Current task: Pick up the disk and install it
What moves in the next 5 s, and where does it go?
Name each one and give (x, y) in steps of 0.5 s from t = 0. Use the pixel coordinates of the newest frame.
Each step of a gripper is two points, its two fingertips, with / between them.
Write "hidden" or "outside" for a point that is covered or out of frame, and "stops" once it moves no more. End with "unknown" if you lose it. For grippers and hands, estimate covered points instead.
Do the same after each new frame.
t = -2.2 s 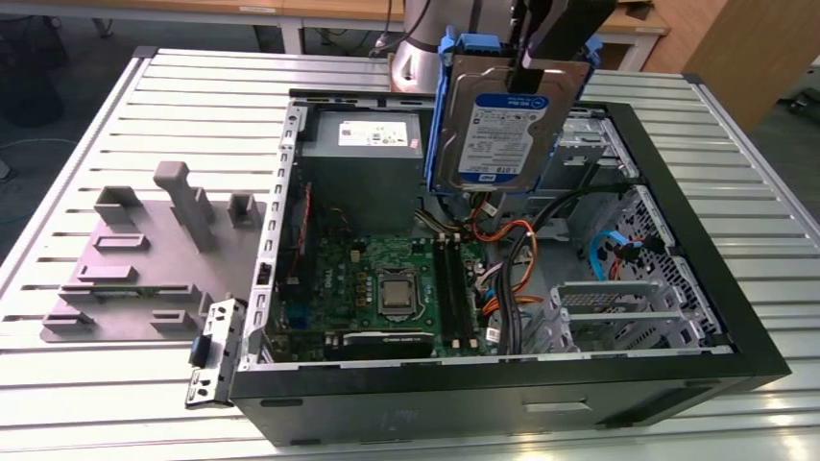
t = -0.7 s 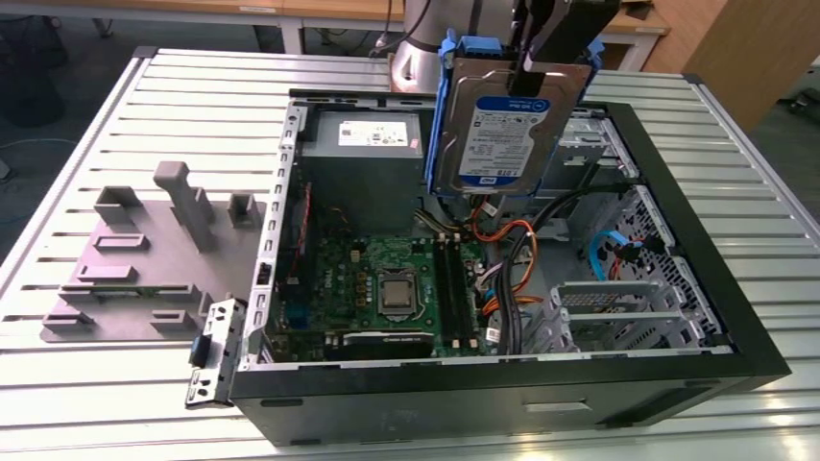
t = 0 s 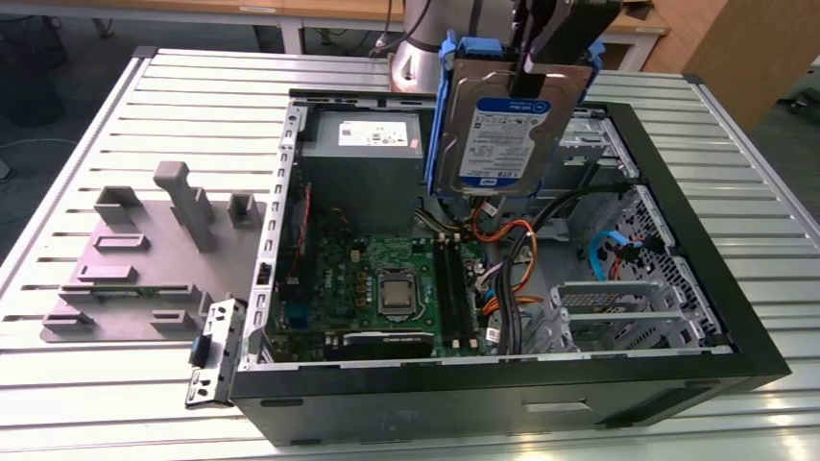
hard disk in blue caddy: (506, 124) (506, 125) (506, 125) (506, 125) (507, 125) (509, 130) (510, 134) (512, 139) stops
black Robotiq gripper: (524, 97)/(520, 85) (525, 98)/(521, 85) (525, 99)/(521, 86) (525, 99)/(521, 86) (525, 99)/(521, 86) (527, 103)/(523, 90) (528, 109)/(525, 94) (531, 113)/(527, 99) stops

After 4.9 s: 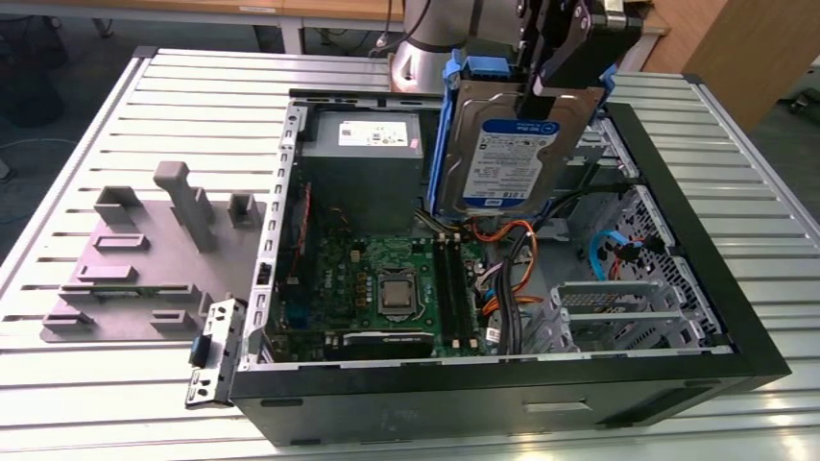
hard disk in blue caddy: (514, 145) (514, 146) (515, 148) (516, 149) (516, 151) (517, 153) (518, 156) (520, 159) stops
black Robotiq gripper: (533, 119)/(529, 105) (534, 121)/(530, 106) (534, 122)/(530, 108) (535, 123)/(531, 109) (535, 125)/(531, 111) (536, 128)/(532, 113) (538, 131)/(534, 116) (539, 134)/(535, 119) stops

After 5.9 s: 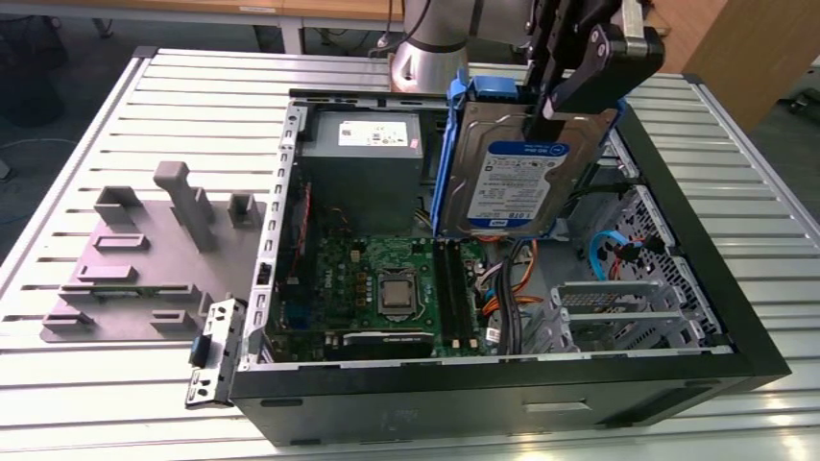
hard disk in blue caddy: (521, 166) (523, 169) (524, 172) (526, 175) (527, 176) (527, 177) (528, 178) (528, 178) (529, 182) (533, 189) (538, 201)
black Robotiq gripper: (542, 142)/(538, 127) (543, 145)/(540, 130) (545, 148)/(541, 133) (546, 151)/(542, 136) (546, 153)/(543, 138) (547, 154)/(543, 138) (547, 155)/(543, 139) (547, 155)/(543, 140) (549, 159)/(545, 143) (553, 168)/(548, 151) (560, 182)/(555, 164)

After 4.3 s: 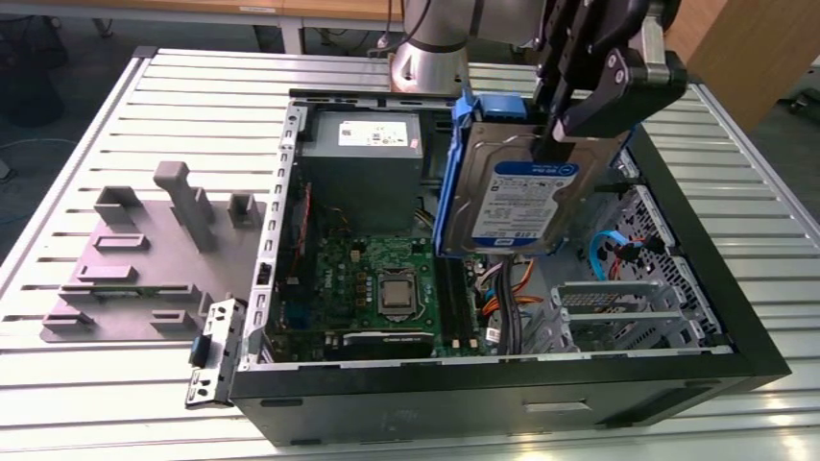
hard disk in blue caddy: (530, 184) (536, 196) (541, 206) (543, 208) (544, 209) (546, 210) (553, 212) (563, 216) (573, 220) (584, 223) (595, 226)
black Robotiq gripper: (550, 163)/(546, 146) (557, 176)/(552, 159) (562, 186)/(557, 168) (564, 189)/(559, 171) (566, 190)/(560, 172) (568, 191)/(563, 174) (577, 195)/(571, 177) (589, 199)/(584, 181) (602, 203)/(596, 185) (615, 208)/(609, 189) (629, 211)/(622, 191)

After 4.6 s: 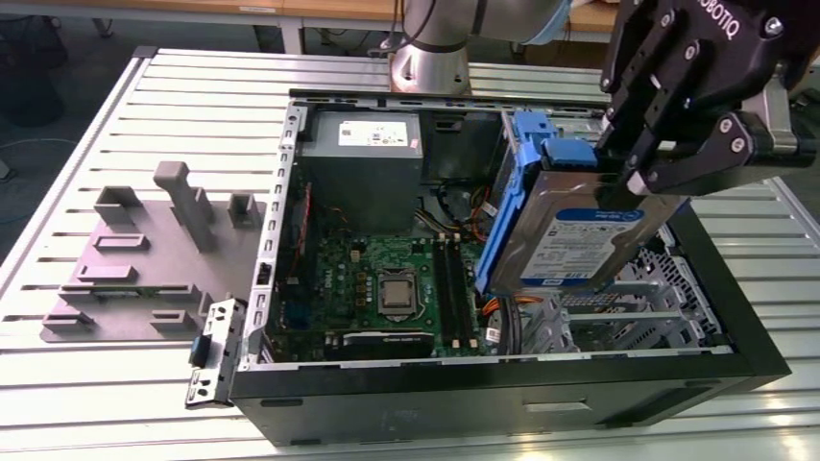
hard disk in blue caddy: (586, 224) (598, 226) (610, 228) (623, 230) (638, 231) (652, 232) (664, 234) (668, 236) (670, 238) stops
black Robotiq gripper: (618, 209)/(611, 190) (632, 211)/(625, 192) (646, 213)/(639, 194) (660, 215)/(652, 196) (676, 217)/(668, 197) (693, 218)/(684, 199) (707, 220)/(698, 201) (712, 222)/(703, 203) (714, 224)/(705, 205) stops

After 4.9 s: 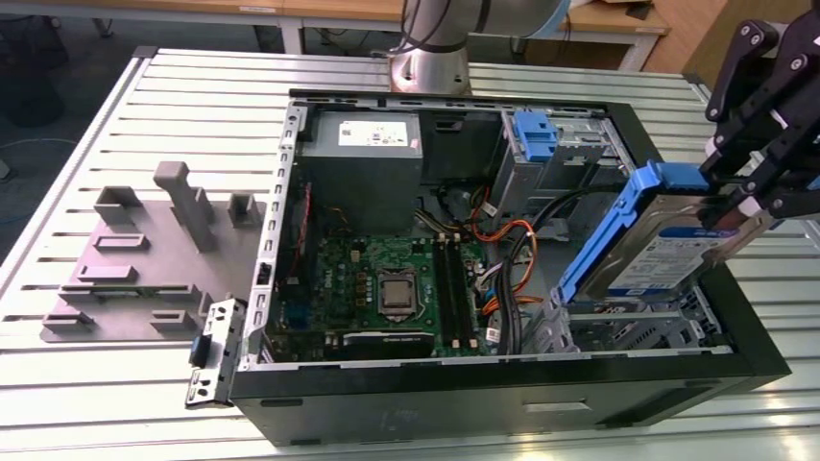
hard disk in blue caddy: (674, 242) (675, 242) (675, 243) (675, 245) (674, 246) (672, 248) (671, 249) (666, 253) (660, 259) (653, 265) (647, 270)
black Robotiq gripper: (717, 228)/(709, 209) (717, 228)/(709, 209) (717, 229)/(709, 210) (717, 230)/(709, 211) (716, 233)/(707, 214) (714, 235)/(705, 216) (712, 237)/(703, 218) (707, 243)/(698, 223) (699, 250)/(691, 231) (692, 257)/(684, 238) (684, 264)/(677, 245)

